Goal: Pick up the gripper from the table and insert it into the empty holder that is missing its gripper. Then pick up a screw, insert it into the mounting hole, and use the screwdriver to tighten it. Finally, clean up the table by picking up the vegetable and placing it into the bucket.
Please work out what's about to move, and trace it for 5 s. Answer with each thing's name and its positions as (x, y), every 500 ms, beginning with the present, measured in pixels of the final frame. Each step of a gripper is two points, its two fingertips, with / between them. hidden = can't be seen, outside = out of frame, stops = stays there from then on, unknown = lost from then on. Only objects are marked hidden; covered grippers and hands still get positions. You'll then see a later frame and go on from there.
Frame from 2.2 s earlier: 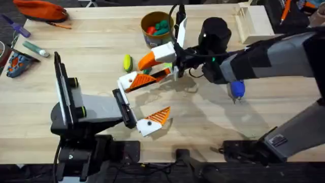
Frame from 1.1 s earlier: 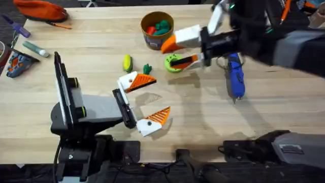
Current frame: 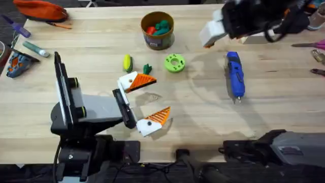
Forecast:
right gripper: (207, 48)/(235, 40) (188, 60)/(210, 48) (180, 65)/(199, 54) (177, 66)/(195, 55) (175, 66)/(190, 57) (176, 65)/(185, 61) (177, 64)/(180, 63) (177, 63)/(180, 63) (177, 63)/(180, 62) (177, 62)/(180, 62) (178, 57)/(181, 56)

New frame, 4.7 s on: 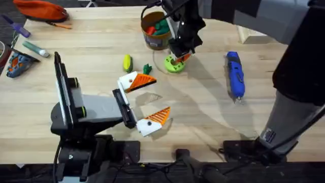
small black screw: (179, 62) (181, 54) (187, 38) hidden hidden hidden hidden hidden hidden hidden hidden
right gripper: (177, 62)/(180, 62) (179, 53)/(182, 52) (185, 37)/(189, 37) (164, 47)/(167, 47) (143, 58)/(146, 57) (133, 65)/(136, 65) (132, 70)/(135, 70) (131, 76)/(134, 75) stops

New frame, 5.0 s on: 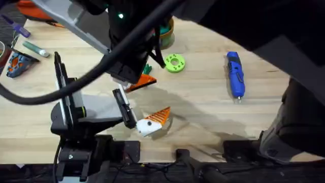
right gripper: (130, 77)/(133, 76) (130, 78)/(133, 77) (129, 78)/(133, 78) (129, 79)/(133, 78) (129, 80)/(133, 79) (129, 79)/(132, 79) (129, 79)/(132, 79) (129, 80)/(132, 79) (129, 81)/(132, 80) (128, 83)/(134, 77) (127, 85)/(139, 68)

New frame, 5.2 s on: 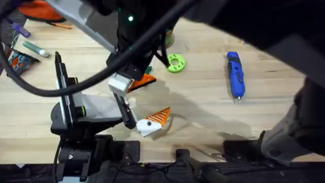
orange ribbed gripper finger: (141, 81) (141, 81) (141, 81) (141, 81) (141, 81) (141, 81) (143, 85) (146, 89) (148, 94) stops
small black screw: hidden (131, 81) (131, 81) (131, 81) (131, 81) (131, 81) (133, 85) (135, 89) (137, 94) stops
left gripper: (156, 79)/(170, 107) (156, 79)/(170, 107) (156, 79)/(170, 107) (156, 79)/(170, 107) (156, 79)/(170, 107) (156, 79)/(170, 107) (158, 82)/(168, 103) (160, 86)/(166, 98) (162, 90)/(163, 93) stops
right gripper: (127, 84)/(143, 63) (142, 64)/(167, 38) (171, 47)/(199, 23) (190, 60)/(229, 45) (209, 55)/(249, 48) (211, 54)/(253, 50) (214, 52)/(254, 49) (218, 49)/(254, 48) (221, 47)/(254, 47) (221, 55)/(253, 54) (221, 65)/(251, 63)

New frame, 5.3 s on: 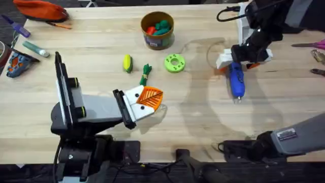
blue electric screwdriver: (236, 75) (236, 75) (236, 75) (235, 70) (234, 66) (237, 35) (234, 6) (207, 8) (183, 12) (162, 18) (141, 26)
right gripper: (221, 72)/(250, 69) (219, 75)/(247, 71) (224, 74)/(242, 70) (225, 68)/(242, 65) (225, 62)/(242, 60) (230, 30)/(246, 30) (228, 0)/(244, 0) (201, 0)/(212, 0) (176, 0)/(181, 4) (155, 5)/(155, 17) (135, 17)/(135, 34)

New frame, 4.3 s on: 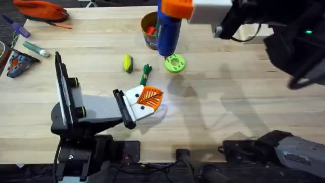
blue electric screwdriver: (171, 15) (150, 23) (128, 31) (124, 37) (122, 44) (117, 50) (110, 46) (107, 45) stops
right gripper: (162, 0)/(163, 10) (143, 12)/(143, 27) (123, 24)/(123, 45) (121, 36)/(122, 59) (120, 51)/(124, 75) (115, 54)/(119, 78) (108, 50)/(113, 75) (106, 49)/(110, 73) stops

